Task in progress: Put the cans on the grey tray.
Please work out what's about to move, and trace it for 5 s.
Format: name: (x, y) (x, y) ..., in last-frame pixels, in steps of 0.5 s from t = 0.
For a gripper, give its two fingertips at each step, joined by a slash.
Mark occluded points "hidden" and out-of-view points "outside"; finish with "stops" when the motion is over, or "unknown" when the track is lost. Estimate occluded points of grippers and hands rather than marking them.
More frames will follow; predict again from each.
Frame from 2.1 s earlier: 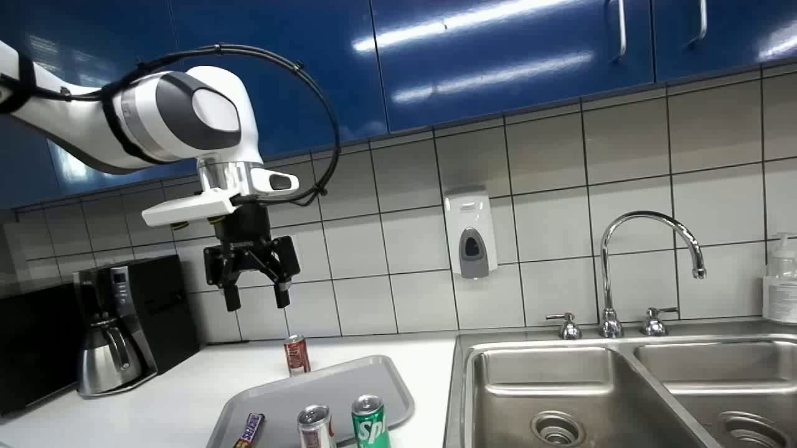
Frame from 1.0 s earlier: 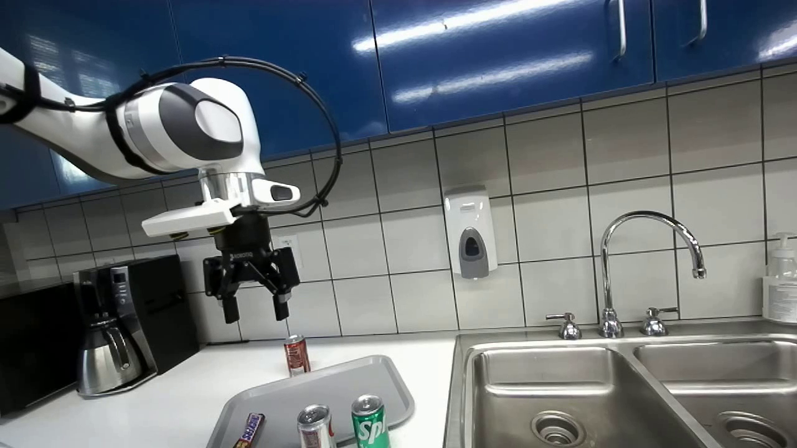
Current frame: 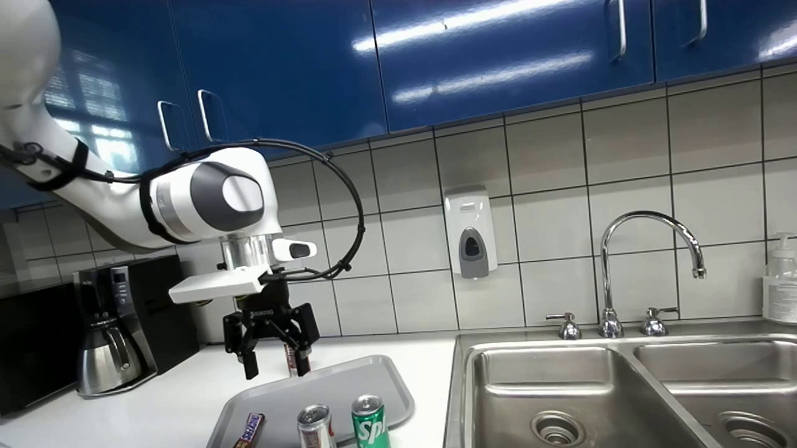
silver soda can: (319, 441) (319, 441) (319, 441) (319, 441) (319, 441) (319, 441) (317, 442) (314, 441) (307, 427) (301, 395) (299, 394)
gripper: (304, 373)/(255, 378) (325, 386)/(278, 389) (336, 401)/(289, 404) (339, 411)/(292, 413) (338, 424)/(291, 425) (338, 428)/(292, 431) (340, 433)/(292, 438) (333, 437)/(301, 439) (323, 427)/(291, 429) (319, 384)/(289, 387) (315, 389)/(287, 393)

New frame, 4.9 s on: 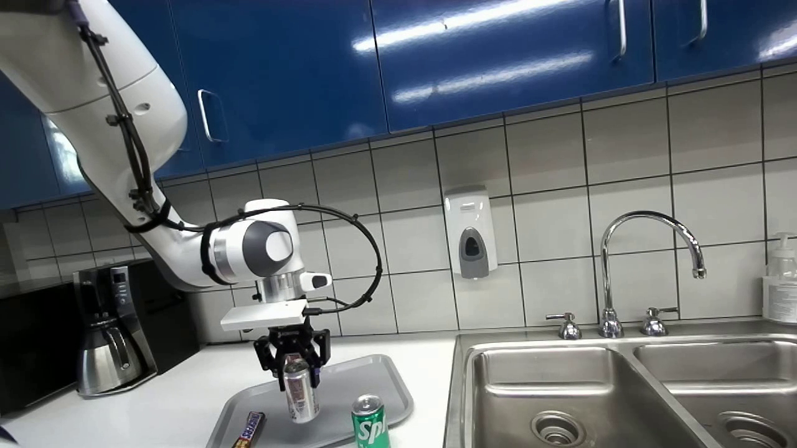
silver soda can: (299, 389) (299, 406) (300, 413) stops
gripper: (316, 385)/(287, 389) (314, 402)/(285, 405) (315, 403)/(281, 407) (318, 391)/(276, 397) (318, 357)/(275, 364) (350, 355)/(306, 363) (377, 368)/(330, 376) (379, 391)/(331, 397) (388, 403)/(341, 410) (393, 412)/(347, 419) (397, 417)/(351, 424)

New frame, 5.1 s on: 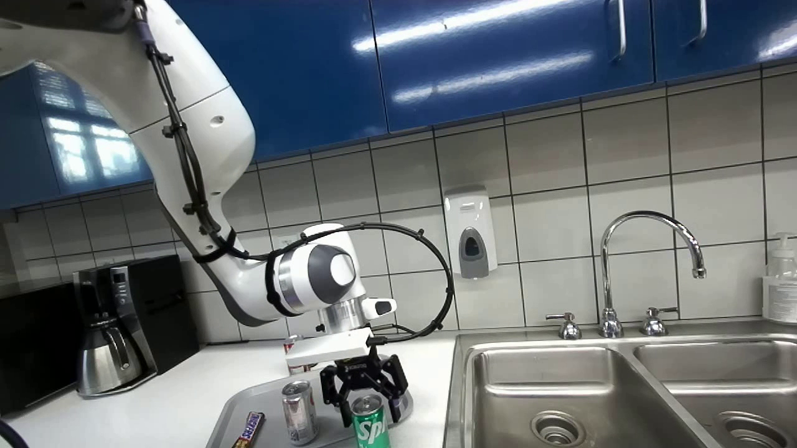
green Sprite can: (371, 431) (371, 431) (371, 430) (371, 424) (365, 397) (361, 378) (367, 386) (369, 390) stops
gripper: (397, 419)/(351, 426) (397, 426)/(351, 432) (394, 429)/(355, 435) (388, 430)/(357, 434) (374, 390)/(344, 392) (377, 379)/(349, 381) (381, 386)/(355, 388) (383, 390)/(357, 392) (388, 379)/(350, 383) (377, 346)/(340, 352) (357, 341)/(320, 348)

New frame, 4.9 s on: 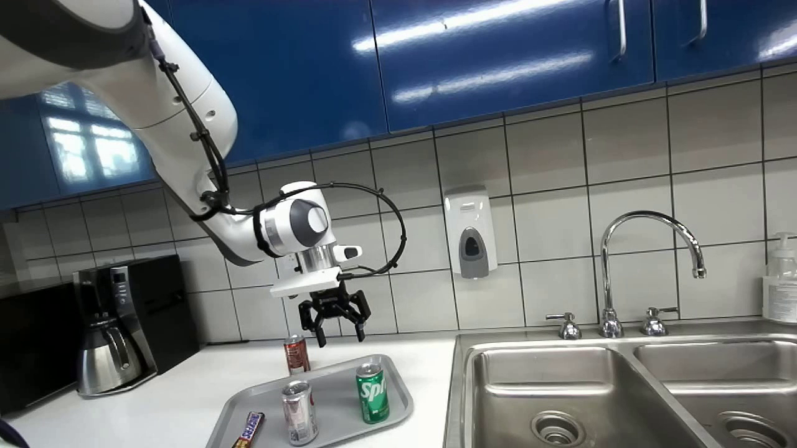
gripper: (362, 340)/(325, 347) (343, 348)/(308, 354) (330, 338)/(298, 342) (313, 336)/(282, 339) (307, 336)/(278, 339) (308, 335)/(280, 338) (310, 336)/(282, 338) (309, 341)/(282, 343) (311, 348)/(284, 351) (312, 351)/(286, 354) (310, 354)/(289, 356)

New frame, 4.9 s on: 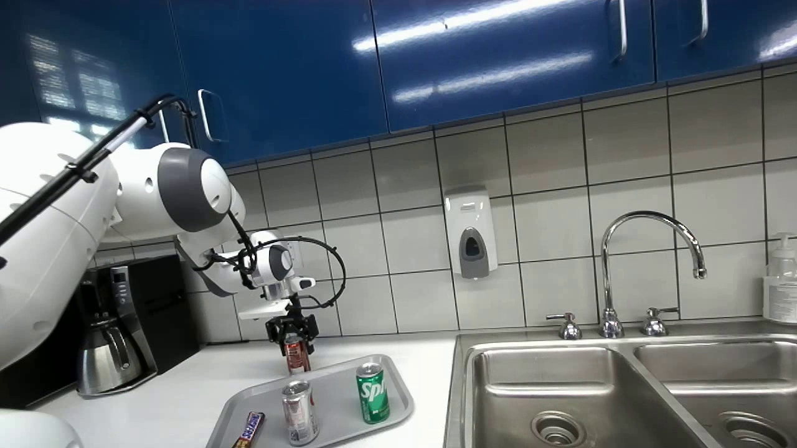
red soda can: (296, 355) (295, 343) (294, 331) (293, 330) (293, 348) (294, 367) (293, 378) stops
gripper: (312, 352)/(287, 355) (308, 354)/(290, 356) (305, 338)/(287, 339) (304, 321)/(285, 323) (304, 343)/(283, 345) (304, 370)/(283, 373) (305, 375)/(284, 377) (306, 372)/(279, 375) (308, 357)/(275, 361) (308, 335)/(274, 340) (303, 339)/(266, 344)

